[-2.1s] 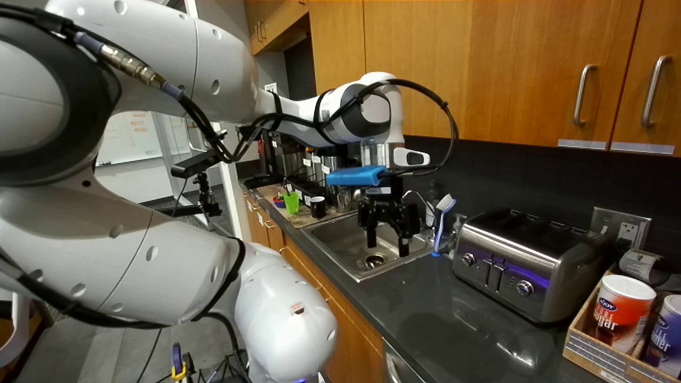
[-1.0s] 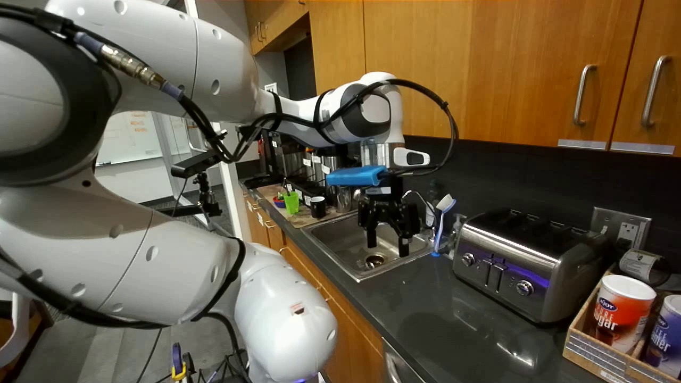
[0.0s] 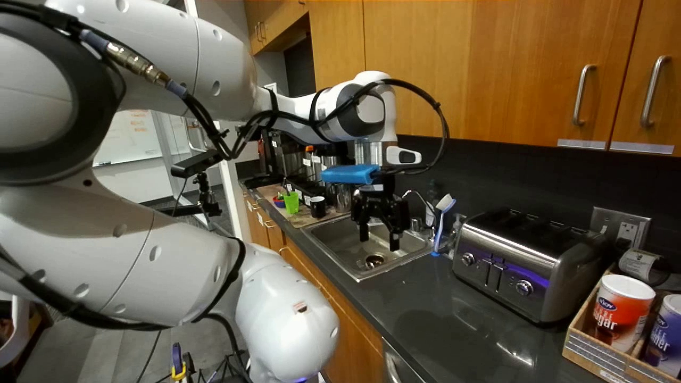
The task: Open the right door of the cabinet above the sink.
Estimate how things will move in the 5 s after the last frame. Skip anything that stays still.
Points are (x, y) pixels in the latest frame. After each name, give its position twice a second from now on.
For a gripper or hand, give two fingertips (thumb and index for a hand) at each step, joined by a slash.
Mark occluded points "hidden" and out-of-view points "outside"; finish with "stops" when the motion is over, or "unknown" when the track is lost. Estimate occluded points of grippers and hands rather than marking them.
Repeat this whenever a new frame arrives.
human hand on the left: outside outside (29, 150)/(48, 146) (47, 141)/(64, 137) (74, 141)/(89, 138) (102, 152)/(118, 152) (124, 150)/(139, 150) (143, 140)/(155, 138) (153, 140)/(166, 139) (159, 139)/(171, 138) (151, 134)/(164, 134)
human hand on the right: outside outside outside outside (72, 290)/(69, 299) (102, 277)/(99, 285) (139, 258)/(136, 266) (159, 248)/(156, 255) stops
gripper: (393, 249)/(365, 241) (347, 215)/(327, 206) (334, 197)/(316, 189) (335, 173)/(316, 167) (342, 156)/(324, 152) (349, 153)/(331, 148) (352, 146)/(335, 142) (357, 124)/(341, 119) (354, 116)/(338, 112) (360, 121)/(344, 116) (365, 118)/(349, 114)

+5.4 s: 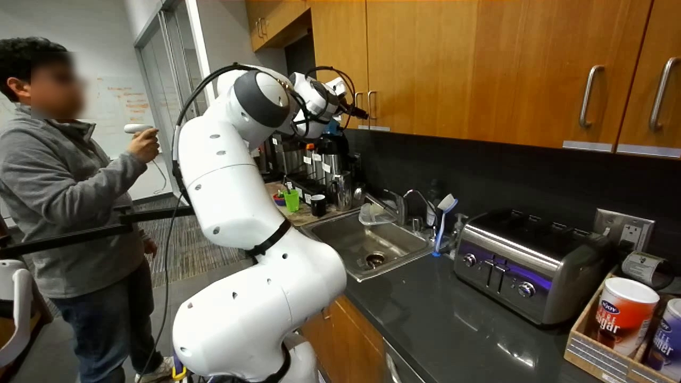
human hand on the left: (145, 130)/(159, 130) (131, 128)/(146, 128) (131, 126)/(146, 126) (133, 127)/(148, 128) (136, 129)/(150, 129) (138, 127)/(152, 127) (136, 124)/(150, 125) (137, 128)/(151, 129) (121, 124)/(136, 125) (103, 118)/(120, 120) (89, 121)/(108, 122)
gripper: (366, 116)/(351, 112) (364, 115)/(349, 111) (366, 116)/(351, 111) (367, 114)/(352, 110) (371, 113)/(357, 110) (378, 113)/(363, 111) (380, 106)/(365, 104) (377, 108)/(370, 107) (374, 108)/(372, 108) (373, 108)/(370, 107) (367, 109)/(365, 108)

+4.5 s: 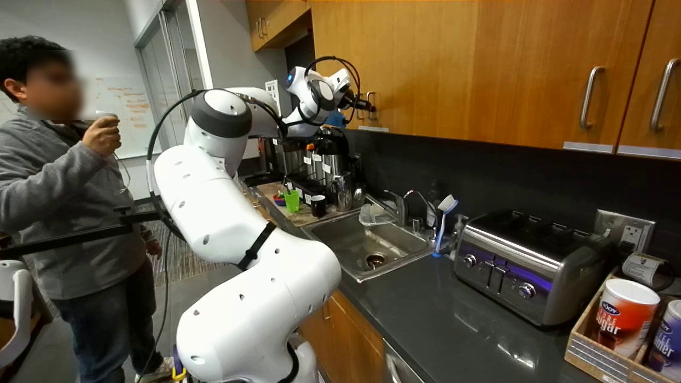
wooden cabinet door with metal handle: (416, 66) (414, 67) (412, 67) (408, 67) (403, 68) (399, 68) (395, 69) (392, 69) (388, 69) stops
human hand on the left: (102, 118)/(119, 119) (88, 121)/(107, 122) (72, 124)/(93, 125) (43, 128)/(65, 130) (30, 130)/(52, 131) outside outside outside outside outside outside
gripper: (373, 108)/(370, 107) (367, 109)/(365, 108) (362, 109)/(360, 108) (353, 110)/(351, 110) (344, 112)/(342, 112) (338, 114)/(335, 113) (333, 115)/(330, 114) (329, 116)/(326, 115) stops

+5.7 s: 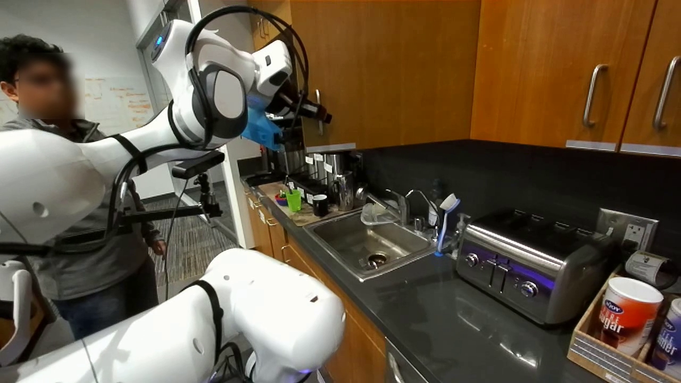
wooden cabinet door with metal handle: (386, 70) (387, 70) (389, 71) (390, 71) (391, 71) (395, 72) (404, 73) (405, 73) (404, 73) stops
gripper: (331, 120)/(327, 119) (333, 121)/(329, 119) (336, 121)/(332, 120) (342, 121)/(338, 120) (346, 122)/(342, 121) (355, 123)/(350, 122) (376, 124)/(369, 124) (375, 124)/(368, 123) (376, 126)/(365, 124) (384, 128)/(366, 124) (385, 120)/(353, 116)

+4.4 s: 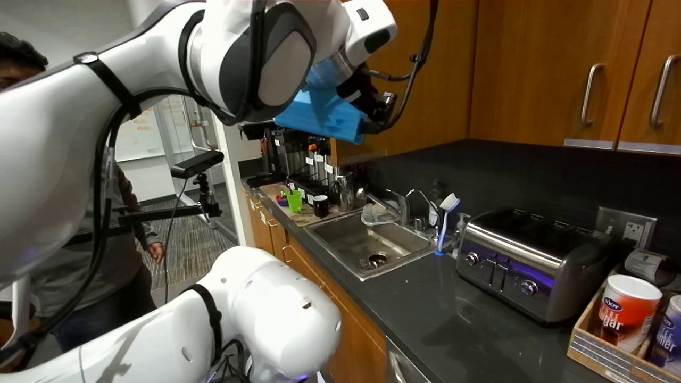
wooden cabinet door with metal handle: (402, 73) (399, 73) (396, 73) (394, 72) stops
gripper: (384, 128)/(366, 124) (385, 124)/(356, 120) (381, 106)/(342, 104) (379, 105)/(340, 103) (378, 102)/(339, 101) (368, 90)/(329, 94) (353, 50)/(314, 58) (331, 71)/(295, 81) (337, 94)/(307, 112) (355, 87)/(329, 116) (356, 84)/(331, 115)

